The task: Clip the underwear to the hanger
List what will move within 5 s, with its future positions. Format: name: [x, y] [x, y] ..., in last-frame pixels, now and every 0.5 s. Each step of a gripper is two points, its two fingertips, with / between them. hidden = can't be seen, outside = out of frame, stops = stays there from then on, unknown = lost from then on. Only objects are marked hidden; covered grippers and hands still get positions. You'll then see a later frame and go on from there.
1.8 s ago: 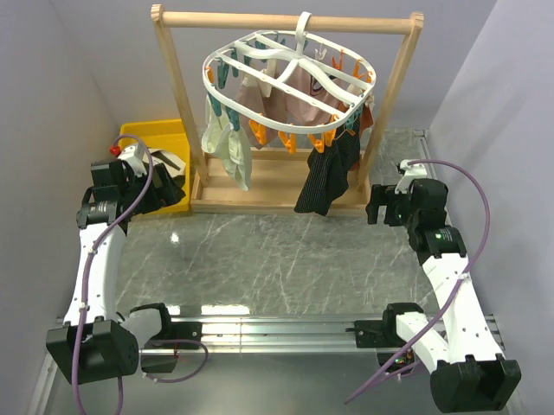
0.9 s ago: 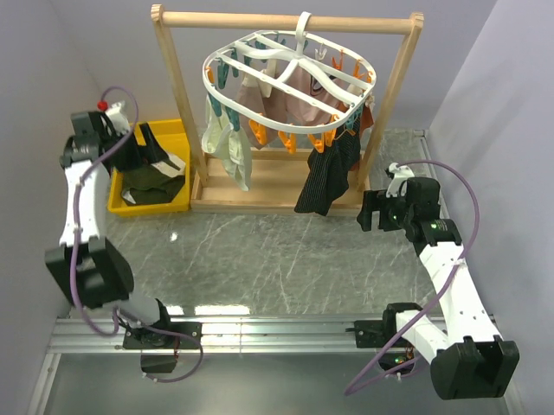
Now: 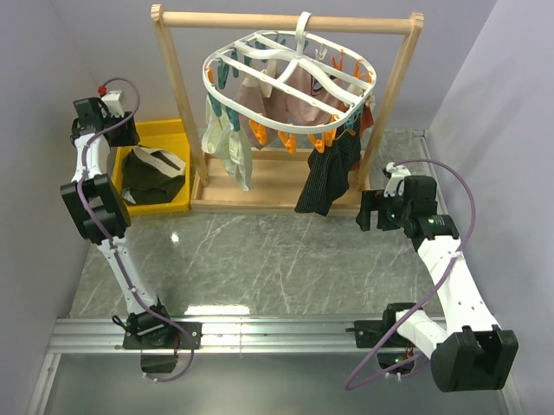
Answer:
olive green underwear with beige waistband: [153, 176] [153, 176] [153, 176] [147, 164] [152, 173] [184, 223] [208, 249] [217, 237] stops
robot's left gripper: [124, 140]/[139, 140] [129, 147]/[144, 147] [140, 148]/[147, 148] [140, 144]/[140, 144] [124, 129]/[124, 129] [170, 206]/[170, 206] [205, 212]/[205, 212] [215, 196]/[217, 195] [196, 206]/[207, 195] [195, 198]/[209, 193] [198, 200]/[213, 199]
robot's right gripper: [358, 219]/[385, 216] [357, 220]/[384, 218] [357, 221]/[383, 219] [359, 220]/[384, 217] [363, 220]/[386, 214] [358, 232]/[376, 224] [355, 233]/[369, 227] [330, 230]/[338, 225] [273, 250]/[280, 246] [246, 260]/[253, 256] [237, 256]/[250, 251]

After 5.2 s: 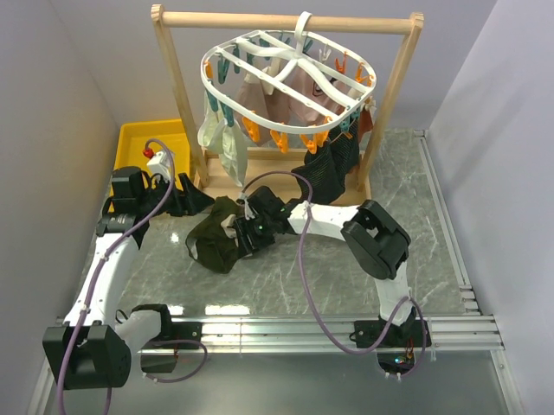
olive green underwear with beige waistband: [217, 236] [217, 236] [228, 245] [262, 261] [277, 264] [283, 270] [282, 276] [281, 278] [281, 278] [280, 278] [273, 279]
robot's left gripper: [199, 200]/[213, 200] [200, 200]/[215, 202] [200, 211]/[209, 227] [232, 226]/[233, 245] [258, 240]/[257, 252] [254, 266]/[253, 267] [244, 265]/[243, 275] [256, 217]/[257, 228] [264, 225]/[263, 236] [267, 238]/[267, 238] [246, 245]/[246, 245]
robot's right gripper: [240, 256]/[252, 251] [242, 257]/[252, 253] [257, 255]/[257, 255] [304, 273]/[304, 273] [323, 269]/[323, 269] [331, 267]/[331, 267] [326, 261]/[326, 261] [326, 261]/[326, 261] [326, 259]/[326, 259] [322, 258]/[323, 250] [331, 255]/[335, 242]

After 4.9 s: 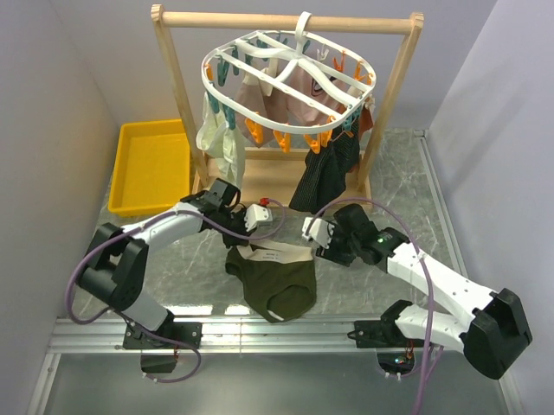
olive green underwear with beige waistband: [274, 279] [273, 279] [273, 279] [273, 278] [273, 278] [272, 270] [272, 236] [261, 256] [268, 267] [278, 275] [282, 276]
robot's left gripper: [248, 244]/[248, 244] [244, 248]/[245, 248] [231, 239]/[236, 246] [233, 241]/[237, 250] [236, 241]/[238, 250] [231, 244]/[231, 244] [220, 214]/[220, 214] [209, 237]/[209, 237] [227, 241]/[227, 241] [245, 242]/[245, 242] [241, 238]/[248, 252]
robot's right gripper: [333, 256]/[337, 241] [309, 265]/[315, 257] [301, 262]/[310, 258] [304, 256]/[304, 256] [303, 254]/[303, 254] [306, 251]/[306, 251] [323, 232]/[323, 232] [317, 254]/[317, 254] [316, 252]/[316, 252] [329, 253]/[329, 253] [332, 253]/[340, 241]

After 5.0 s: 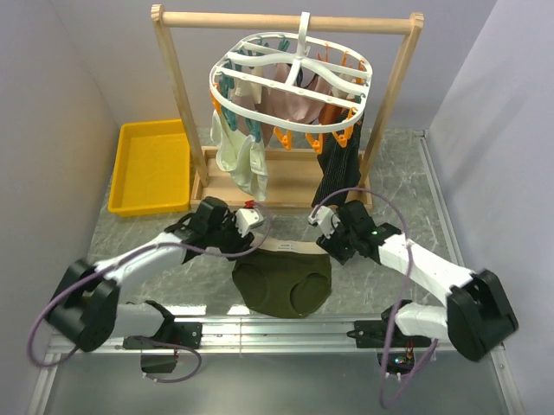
robot's left gripper: [241, 239]/[248, 251] [231, 224]/[245, 254] [237, 186]/[253, 213] [262, 151]/[280, 167] [267, 132]/[282, 137] [270, 135]/[281, 137] [274, 135]/[282, 136] [277, 131]/[281, 132] [279, 131]/[280, 131] [280, 133]/[283, 133] [265, 136]/[280, 141]
robot's right gripper: [332, 255]/[340, 243] [337, 229]/[354, 209] [336, 214]/[357, 198] [319, 184]/[332, 172] [299, 171]/[308, 163] [285, 163]/[298, 152] [284, 161]/[297, 151] [281, 158]/[295, 148] [283, 148]/[299, 138] [282, 148]/[287, 143] [282, 145]/[286, 141]

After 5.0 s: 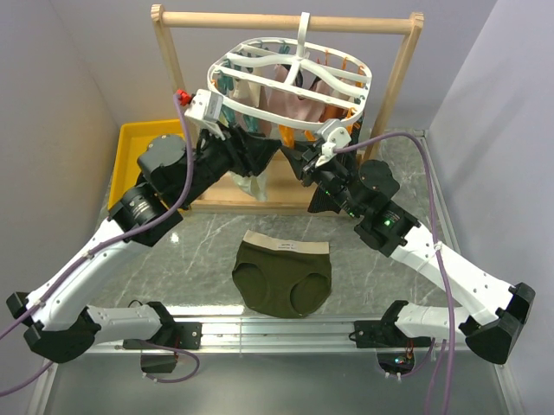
olive green underwear with beige waistband: [282, 274] [282, 274] [282, 274] [282, 274] [282, 274] [282, 274] [282, 274] [282, 274] [285, 273] [292, 254] [299, 236]
robot's left gripper: [265, 136]/[280, 141] [278, 134]/[297, 140] [276, 131]/[293, 133] [286, 130]/[286, 130] [286, 130]/[286, 130] [286, 129]/[286, 129] [285, 130]/[286, 130] [284, 132]/[285, 133] [283, 133]/[283, 133] [280, 135]/[281, 135] [280, 137]/[280, 137]
robot's right gripper: [282, 145]/[286, 141] [279, 148]/[283, 144] [278, 150]/[281, 147] [278, 151]/[282, 147] [281, 195]/[289, 185] [267, 249]/[275, 233] [260, 252]/[270, 237] [257, 249]/[270, 235] [269, 242]/[269, 242] [282, 215]/[282, 215] [296, 204]/[296, 204]

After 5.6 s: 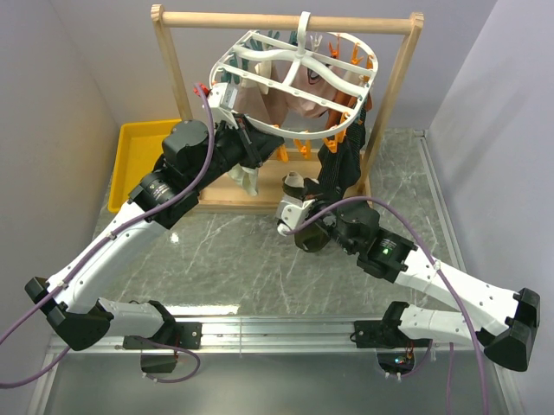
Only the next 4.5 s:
olive green underwear with beige waistband: [308, 215] [307, 209] [306, 204] [305, 203] [305, 202] stops
robot's right gripper: [304, 180]/[304, 180] [303, 173]/[303, 173] [304, 161]/[304, 161] [302, 163]/[302, 163] [304, 156]/[304, 156] [300, 159]/[300, 159] [301, 158]/[301, 158] [302, 153]/[302, 153] stops

